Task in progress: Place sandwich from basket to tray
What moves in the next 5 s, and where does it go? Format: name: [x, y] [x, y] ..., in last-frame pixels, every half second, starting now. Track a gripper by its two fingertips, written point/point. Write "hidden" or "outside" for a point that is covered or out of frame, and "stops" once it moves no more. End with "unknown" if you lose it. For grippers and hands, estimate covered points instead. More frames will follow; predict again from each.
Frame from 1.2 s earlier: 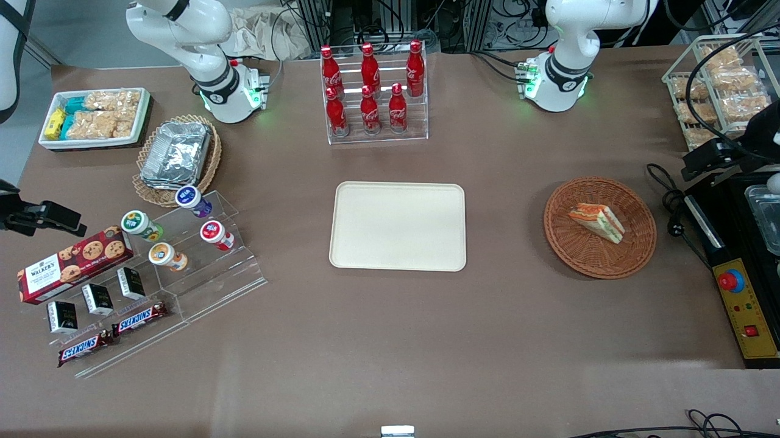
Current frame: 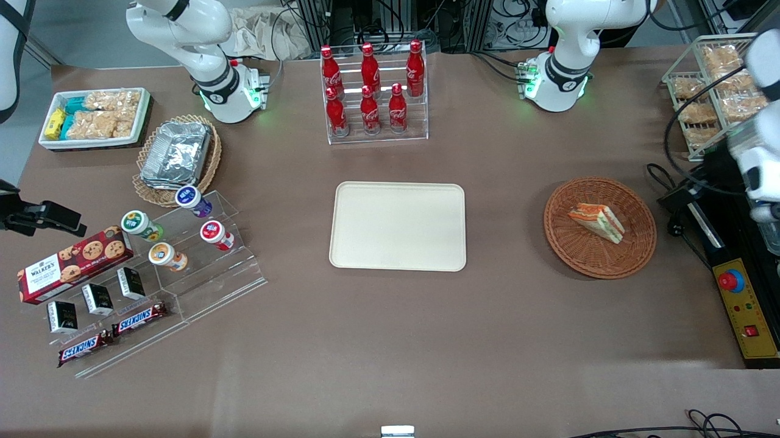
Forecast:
wrapped triangular sandwich: [598, 221] [598, 221] [598, 221] [598, 221] [613, 211] [632, 196] [611, 191] [530, 199] [472, 210] [453, 224] [445, 224]
gripper: [662, 205]/[691, 177] [623, 219]/[637, 189] [607, 230]/[615, 201] [596, 232]/[603, 206] [596, 227]/[599, 216] [616, 216]/[619, 210] [636, 161]/[643, 155] [519, 141]/[528, 140] [455, 187]/[463, 188] [449, 203]/[456, 204] [437, 212]/[445, 212]

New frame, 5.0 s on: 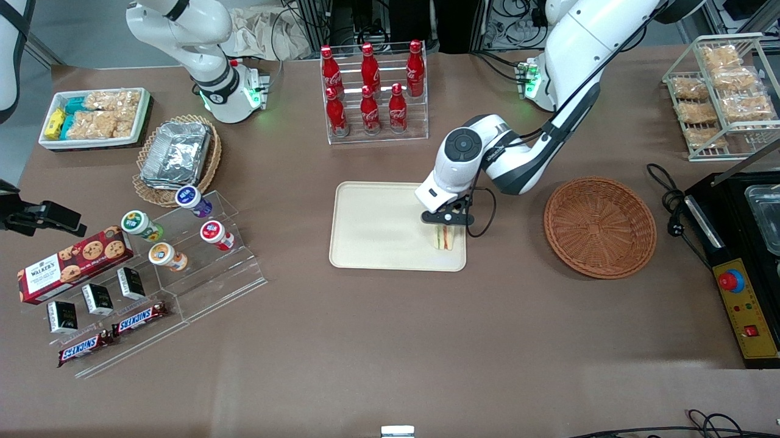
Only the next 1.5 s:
gripper: [438, 211]/[445, 212] [429, 215]/[454, 216] [462, 223]/[502, 213] [569, 218]/[609, 197]

